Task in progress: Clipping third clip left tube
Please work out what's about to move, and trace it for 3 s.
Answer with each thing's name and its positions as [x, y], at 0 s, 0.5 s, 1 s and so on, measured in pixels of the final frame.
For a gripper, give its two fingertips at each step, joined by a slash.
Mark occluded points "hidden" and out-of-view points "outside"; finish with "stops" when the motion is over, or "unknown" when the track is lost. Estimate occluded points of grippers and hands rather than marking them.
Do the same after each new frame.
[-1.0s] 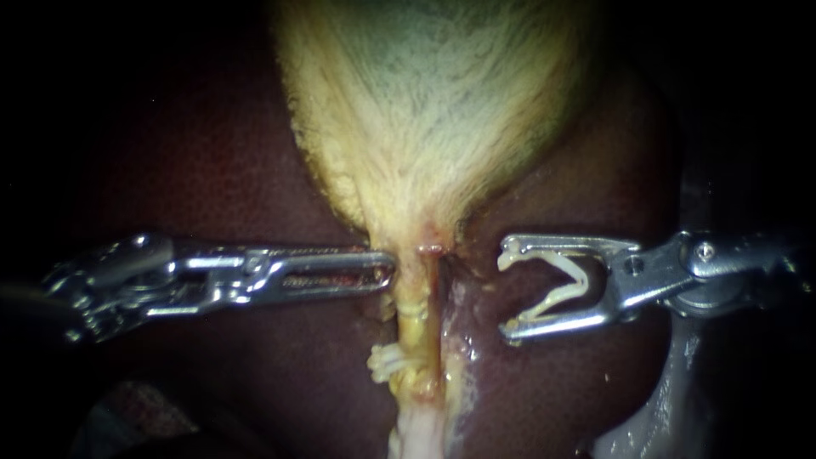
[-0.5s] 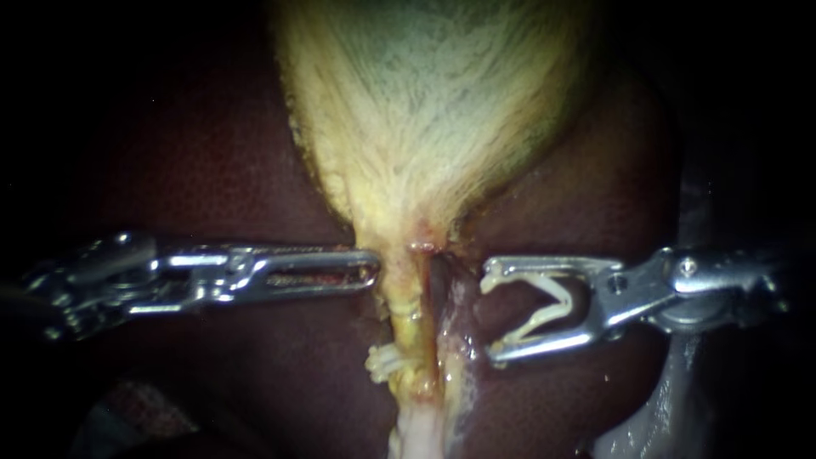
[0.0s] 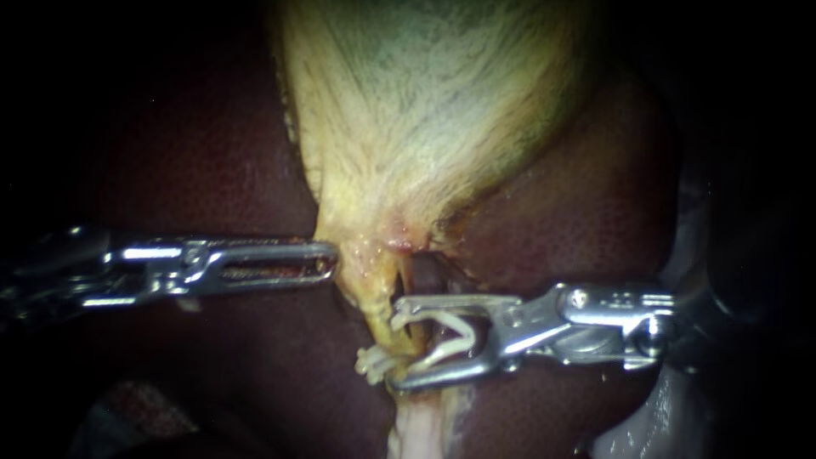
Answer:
white surgical clip: [435, 340] [422, 324] [398, 334] [374, 353] [374, 336] [373, 324] [371, 320]
left gripper: [337, 264]/[334, 254] [334, 268]/[331, 258] [344, 265]/[342, 255] [351, 265]/[348, 255] stops
right gripper: [395, 303]/[391, 384] [389, 287]/[380, 354] [379, 305]/[361, 368] [344, 323]/[339, 386] [342, 307]/[339, 369] [339, 298]/[337, 355] [338, 298]/[334, 349]

